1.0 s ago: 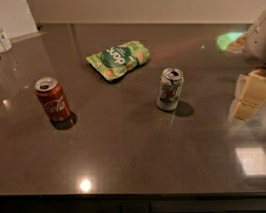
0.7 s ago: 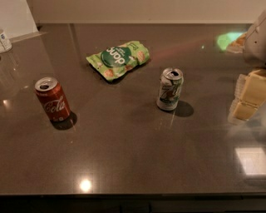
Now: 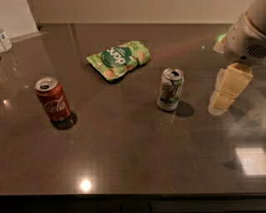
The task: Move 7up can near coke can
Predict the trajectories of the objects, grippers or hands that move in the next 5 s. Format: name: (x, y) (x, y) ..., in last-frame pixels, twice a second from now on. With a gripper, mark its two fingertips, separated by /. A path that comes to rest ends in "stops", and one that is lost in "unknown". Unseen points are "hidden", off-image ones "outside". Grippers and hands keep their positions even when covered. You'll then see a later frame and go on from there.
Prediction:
white and green 7up can: (170, 89) (170, 89) (170, 89) (170, 89) (170, 89) (170, 90) (168, 92) (154, 88) (132, 86) (115, 86) (99, 87)
robot gripper with yellow fingers: (214, 112)/(214, 49) (198, 108)/(206, 51) (182, 107)/(195, 55) (175, 106)/(188, 58) (167, 105)/(180, 60) (162, 102)/(170, 71) (163, 97)/(166, 82) (148, 92)/(153, 77) (126, 90)/(131, 75) (109, 91)/(115, 76) (94, 92)/(100, 77)

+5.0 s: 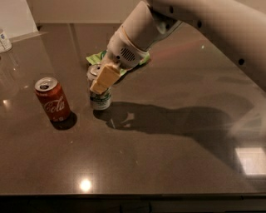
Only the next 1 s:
white and green 7up can: (99, 87) (92, 90) (91, 93)
robot gripper with yellow fingers: (94, 92)/(100, 77) (86, 95)/(94, 80) (85, 98)/(92, 82)

